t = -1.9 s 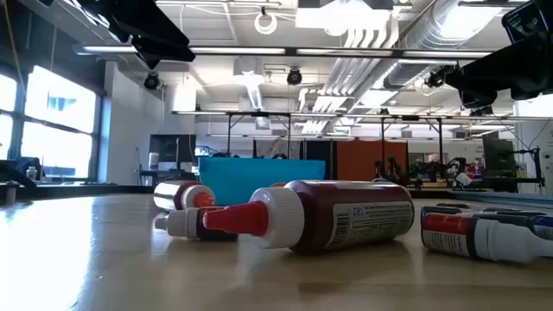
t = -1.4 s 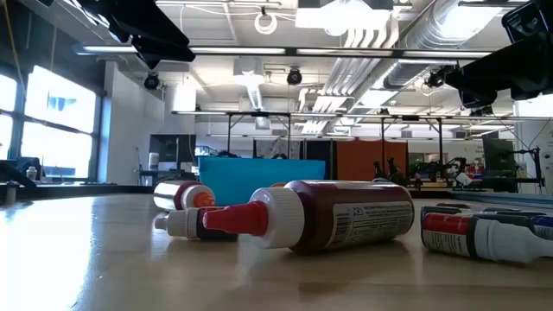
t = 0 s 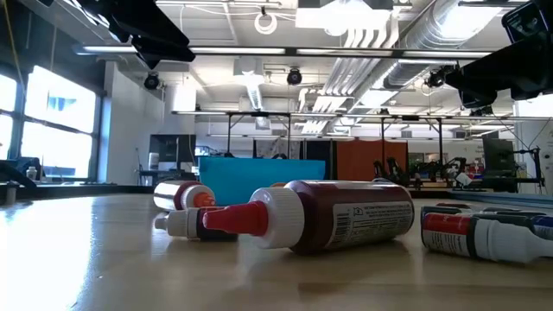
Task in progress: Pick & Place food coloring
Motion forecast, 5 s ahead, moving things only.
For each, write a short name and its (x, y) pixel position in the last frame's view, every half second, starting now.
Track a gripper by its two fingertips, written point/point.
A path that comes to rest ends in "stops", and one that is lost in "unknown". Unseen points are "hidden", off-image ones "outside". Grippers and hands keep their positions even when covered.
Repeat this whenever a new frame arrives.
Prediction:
robot's left gripper: (195, 57)/(190, 44) (195, 57)/(190, 44) (195, 57)/(190, 44) (195, 57)/(190, 44) (195, 57)/(190, 44) (195, 57)/(190, 44) (195, 57)/(190, 44) (196, 58)/(191, 46) (207, 55)/(206, 48) (205, 57)/(204, 51) (199, 68)/(196, 62)
robot's right gripper: (462, 73)/(447, 79) (462, 73)/(447, 79) (462, 73)/(447, 79) (460, 75)/(446, 79) (460, 74)/(446, 78) (456, 61)/(443, 61) (431, 62)/(428, 62) (418, 71)/(414, 74) (383, 74)/(369, 76) (368, 125)/(349, 128) (385, 177)/(361, 172)

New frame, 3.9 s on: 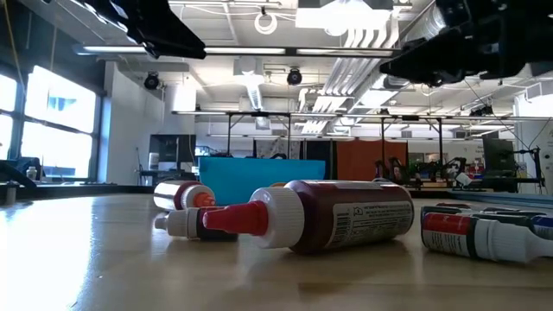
robot's left gripper: (207, 54)/(206, 47) (206, 56)/(205, 49) (201, 64)/(199, 58) (192, 77)/(188, 73) (191, 78)/(187, 74) (191, 78)/(187, 74) (191, 78)/(187, 74) (191, 78)/(188, 73) (191, 78)/(188, 73) (193, 75)/(189, 72) (194, 73)/(191, 69)
robot's right gripper: (387, 68)/(377, 70) (368, 122)/(350, 125) (380, 169)/(357, 165) (355, 132)/(336, 125) (365, 106)/(344, 105) (368, 141)/(347, 142) (393, 170)/(360, 164) (398, 231)/(363, 217) (393, 231)/(371, 223) (340, 144)/(327, 138) (287, 26)/(288, 31)

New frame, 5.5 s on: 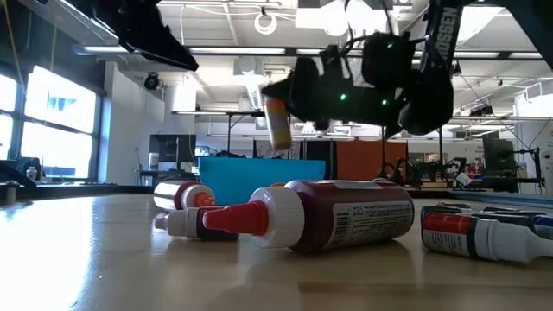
yellow food coloring bottle: (276, 117) (288, 149) (291, 161) (292, 166) (292, 166) (292, 166) (292, 166) (292, 166) hidden hidden (292, 166)
green food coloring bottle: hidden hidden hidden hidden hidden hidden hidden hidden hidden (306, 162) (303, 94)
orange food coloring bottle: (285, 198) (285, 198) (285, 198) (285, 198) (285, 198) (285, 198) (284, 198) (282, 198) (275, 198) (258, 198) (266, 198)
robot's right gripper: (261, 93)/(266, 97) (270, 130)/(276, 133) (271, 135)/(278, 137) (277, 53)/(276, 57) (330, 104)/(312, 105) (361, 157)/(328, 153) (343, 160)/(310, 152) (338, 194)/(302, 183) (328, 227)/(294, 217) (300, 167)/(284, 163) (286, 67)/(281, 67)

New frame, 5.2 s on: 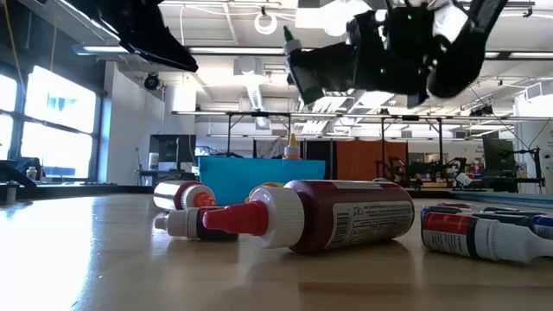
green food coloring bottle: (302, 67) (273, 73) (273, 80) (275, 103) (272, 98) (269, 89) (273, 98) (288, 125) (308, 119) (306, 127) (298, 137)
robot's left gripper: (199, 69)/(197, 64) (209, 51)/(210, 43) (211, 85)/(214, 79) (238, 64)/(240, 61) (255, 76)/(257, 70) (262, 71)/(264, 62) (257, 72)/(264, 67) (251, 67)/(259, 64) (247, 70)/(256, 69) (251, 56)/(262, 51) (251, 62)/(260, 57)
robot's right gripper: (288, 61)/(286, 64) (260, 61)/(261, 65) (259, 71)/(259, 76) (259, 91)/(259, 96) (257, 86)/(256, 90) (256, 80)/(256, 84) (260, 86)/(261, 90) (269, 117)/(270, 120) (288, 114)/(288, 117) (292, 90)/(291, 93) (283, 125)/(284, 129)

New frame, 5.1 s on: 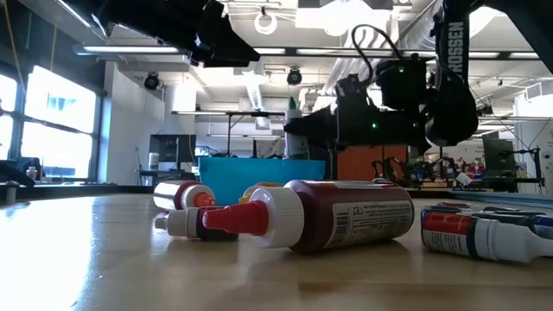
green food coloring bottle: (296, 139) (297, 157) (299, 168) (299, 168) (299, 168) (299, 168) hidden hidden hidden (299, 168) (299, 168)
orange food coloring bottle: (264, 198) (264, 198) (264, 198) (264, 198) (264, 198) (264, 198) (269, 198) (271, 198) (287, 116) (296, 91) (297, 137)
robot's left gripper: (250, 63)/(260, 58) (250, 64)/(260, 58) (250, 64)/(260, 58) (251, 65)/(260, 59) (238, 91)/(242, 91) (224, 80)/(230, 83) (222, 87)/(226, 89) (221, 88)/(227, 88) (222, 83)/(229, 84) (223, 81)/(231, 82) (225, 79)/(233, 78)
robot's right gripper: (284, 132)/(285, 135) (285, 150)/(287, 151) (284, 146)/(288, 147) (286, 91)/(289, 94) (284, 61)/(269, 63) (262, 164)/(238, 158) (271, 216)/(246, 203) (270, 210)/(258, 204) (259, 52)/(253, 51) (303, 50)/(303, 54) (270, 105)/(273, 107)

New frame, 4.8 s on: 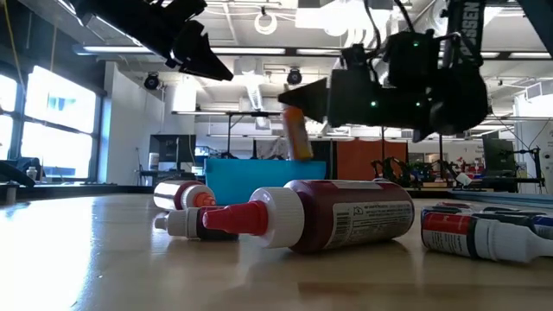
orange food coloring bottle: (296, 126) (300, 152) (308, 164) (315, 168) stops
red food coloring bottle: (183, 197) (183, 197) (183, 197) (183, 197) (183, 197) (183, 197) (184, 196) (191, 189) (197, 182) (214, 160) (248, 113)
robot's left gripper: (225, 78)/(233, 77) (224, 80)/(232, 79) (224, 81)/(233, 78) (223, 89)/(228, 85) (220, 125)/(183, 126) (225, 166)/(173, 170) (234, 180)/(177, 184) (227, 211)/(172, 217) (217, 211)/(191, 214) (228, 147)/(214, 151) (272, 83)/(269, 86)
robot's right gripper: (277, 98)/(280, 100) (283, 125)/(286, 127) (287, 132)/(292, 132) (294, 43)/(294, 46) (312, 47)/(306, 51) (312, 49)/(307, 52) (313, 60)/(308, 62) (315, 68)/(309, 70) (315, 69)/(309, 71) (315, 70)/(309, 72) (321, 65)/(317, 65)

